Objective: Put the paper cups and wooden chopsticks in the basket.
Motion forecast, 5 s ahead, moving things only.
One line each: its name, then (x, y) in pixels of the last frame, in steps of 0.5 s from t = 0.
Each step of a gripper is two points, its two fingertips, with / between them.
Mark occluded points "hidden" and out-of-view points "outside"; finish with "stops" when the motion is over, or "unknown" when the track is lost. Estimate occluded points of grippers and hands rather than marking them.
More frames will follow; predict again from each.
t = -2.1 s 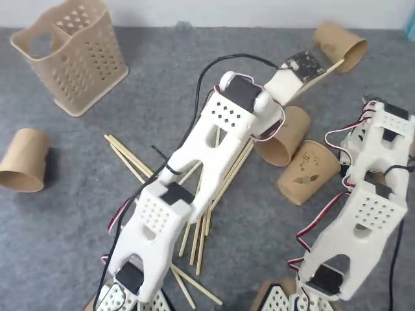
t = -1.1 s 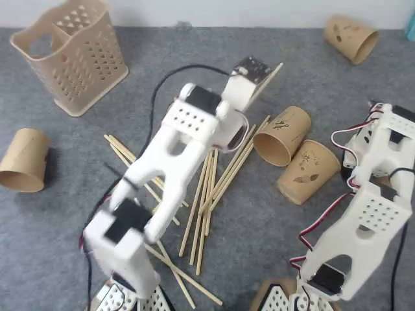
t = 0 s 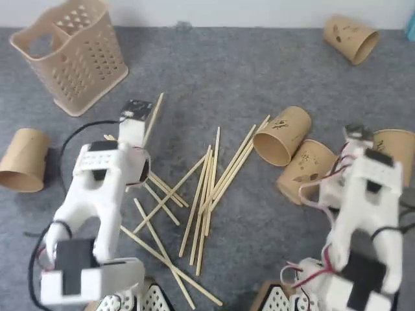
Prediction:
wooden chopstick: (145, 142) (140, 138) (136, 134) (131, 132) (130, 131) (133, 130) (146, 136) (160, 149) (163, 155) stops
left gripper: (134, 163)/(139, 164) (131, 160)/(136, 161) (128, 157)/(132, 158) (124, 156)/(129, 156) (124, 155)/(129, 155) (126, 154)/(131, 155) (136, 160)/(141, 161) (133, 173)/(158, 182) (123, 172)/(147, 178) (113, 171)/(138, 173) (105, 167)/(128, 167)
right gripper: (338, 187)/(345, 188) (350, 152)/(357, 154) (362, 118)/(368, 119) (366, 84)/(373, 85) (364, 83)/(371, 84) (359, 94)/(365, 96) (363, 93)/(370, 94) (376, 94)/(382, 95) (337, 115)/(345, 117) (279, 151)/(289, 149) (237, 174)/(250, 170)

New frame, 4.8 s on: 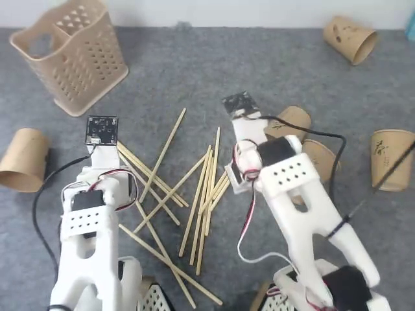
wooden chopstick: (227, 169) (227, 169) (227, 169) (227, 170) (228, 170) (224, 174) (222, 187) (237, 180) (243, 176) (247, 174) (249, 174)
wooden chopstick: (213, 181) (213, 181) (213, 181) (213, 181) (213, 181) (212, 181) (219, 190) (236, 183) (241, 190) stops
left gripper: (108, 170)/(132, 171) (101, 163)/(122, 161) (98, 161)/(117, 159) stops
right gripper: (244, 172)/(256, 168) (227, 176)/(241, 172) (200, 207)/(217, 199) (202, 203)/(218, 196) (204, 198)/(218, 194) (208, 195)/(216, 193) (219, 202)/(226, 200) (238, 195)/(245, 193) (242, 191)/(252, 189) (252, 188)/(266, 186) (257, 195)/(268, 192)

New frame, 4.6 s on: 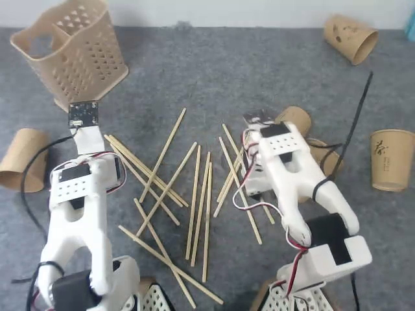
brown paper cup: (350, 40) (350, 40) (350, 40) (350, 40) (350, 40) (350, 40) (350, 40) (350, 40) (349, 40) (341, 41) (300, 47)
brown paper cup: (283, 136) (283, 136) (283, 136) (287, 135) (291, 134) (315, 121) (311, 109) (309, 115) stops
wooden chopstick: (248, 174) (249, 174) (249, 174) (268, 175) (287, 177) (332, 148) (358, 100) (374, 80) (368, 71) (358, 64) (329, 64)
right gripper: (254, 188)/(268, 185) (257, 196)/(268, 194) (261, 205)/(268, 202) (282, 204)/(288, 201) (304, 202)/(308, 200) (349, 174)/(353, 171) (378, 125)/(383, 122) (389, 103)/(394, 101) (376, 93)/(380, 91) (360, 85)/(365, 84) (335, 84)/(339, 83)

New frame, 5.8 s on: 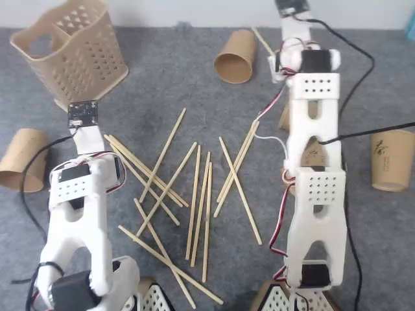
brown paper cup: (235, 57) (239, 58) (242, 58) (236, 57) (228, 55) (231, 56) (246, 58) (261, 59) (263, 59) (253, 59) (236, 57)
wooden chopstick: (282, 65) (290, 69) (301, 66) (286, 73) (280, 69) (276, 62) (271, 63) (300, 63) (303, 64) (295, 65) (287, 62)
right gripper: (294, 84)/(298, 81) (304, 89)/(309, 86) (312, 85)/(316, 82) (300, 89)/(304, 86) (297, 84)/(301, 80) (292, 78)/(296, 74) (286, 79)/(290, 75) (313, 81)/(318, 78) (316, 83)/(321, 79) (308, 82)/(313, 79) (301, 79)/(305, 76)

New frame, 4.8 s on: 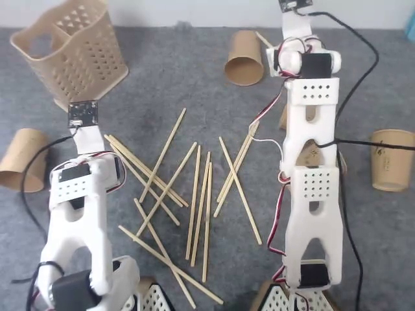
brown paper cup: (244, 58) (230, 57) (240, 57) (263, 58) (285, 57) (294, 56) (290, 56) (285, 57) (278, 58) (269, 59) (263, 59)
wooden chopstick: (290, 65) (282, 60) (277, 61) (284, 67) (297, 66) (305, 64) (305, 67) (305, 71) (310, 69) (315, 75) (309, 109)
right gripper: (303, 82)/(308, 78) (296, 76)/(301, 73) (291, 77)/(296, 74) (299, 82)/(303, 78) (313, 82)/(317, 78) (320, 82)/(324, 78) (317, 86)/(322, 83) (314, 91)/(319, 88) (318, 90)/(323, 88) (324, 97)/(328, 94) (322, 132)/(327, 130)

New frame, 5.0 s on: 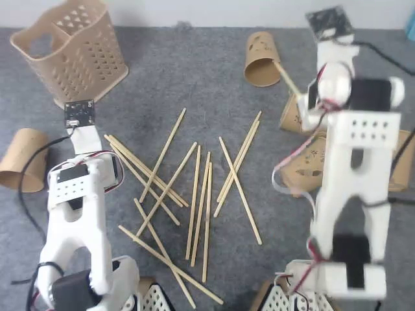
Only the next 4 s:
brown paper cup: (263, 59) (263, 59) (261, 59) (245, 58) (228, 57) stops
brown paper cup: (314, 167) (314, 167) (314, 167) (314, 167) (314, 167) (314, 167) (315, 165) (320, 160) (323, 155)
wooden chopstick: (309, 109) (294, 110) (282, 112) (266, 117) (242, 130) (229, 151) (223, 179) (219, 182) (219, 182)
left gripper: (95, 161)/(115, 159) (95, 161)/(114, 159) (94, 161)/(113, 159) (94, 161)/(113, 159) (94, 161)/(113, 159) (95, 160)/(115, 158) (107, 151)/(129, 150) (145, 108)/(175, 114) (186, 92)/(210, 98)
right gripper: (322, 132)/(327, 130) (305, 135)/(310, 132) (291, 136)/(296, 134) (274, 140)/(279, 138) (254, 153)/(259, 150) (248, 173)/(256, 167) (259, 199)/(278, 189) (289, 192)/(307, 188) (292, 190)/(311, 187)

